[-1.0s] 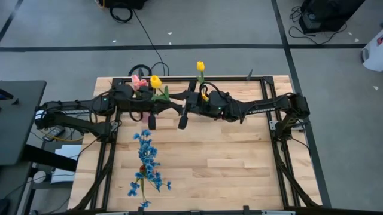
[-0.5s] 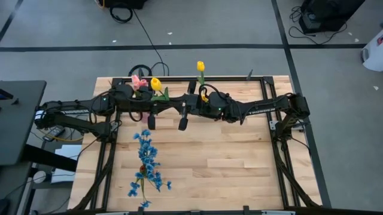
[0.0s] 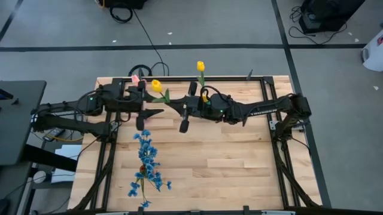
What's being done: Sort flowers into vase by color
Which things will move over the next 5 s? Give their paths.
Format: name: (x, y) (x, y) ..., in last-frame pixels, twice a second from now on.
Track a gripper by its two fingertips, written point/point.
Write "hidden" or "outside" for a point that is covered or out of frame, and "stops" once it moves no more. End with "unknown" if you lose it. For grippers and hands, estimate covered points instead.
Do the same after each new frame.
yellow tulip with green stem: (161, 97) (184, 108) (215, 109) (230, 98) (233, 85) (223, 73) (214, 80) (212, 81) (209, 82) (207, 86) (204, 90)
robot's left gripper: (164, 100)/(164, 109) (156, 101)/(156, 109) (155, 94)/(156, 102) (139, 87)/(141, 96) (131, 104)/(130, 113) (131, 102)/(130, 111) (131, 97)/(131, 106) stops
robot's right gripper: (165, 102)/(166, 102) (185, 109)/(185, 108) (215, 113)/(215, 113) (224, 102)/(225, 102) (228, 91)/(228, 91) (218, 80)/(218, 80) (208, 84)/(208, 83) (207, 84)/(207, 83) (205, 85)/(205, 85) (201, 88)/(202, 87) (200, 91)/(201, 89)

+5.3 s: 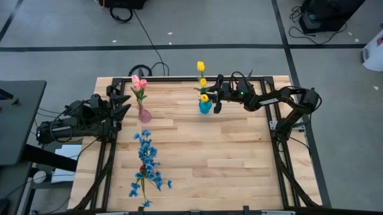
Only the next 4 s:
yellow tulip with green stem: (203, 92) (198, 89) (195, 86) stops
robot's left gripper: (130, 96)/(131, 104) (131, 97)/(132, 105) (134, 100)/(134, 108) (137, 106)/(137, 113) (143, 113)/(142, 120) stops
robot's right gripper: (201, 93)/(201, 89) (211, 95)/(212, 90) (228, 94)/(229, 88) (238, 98)/(240, 93) (240, 103)/(240, 98) stops

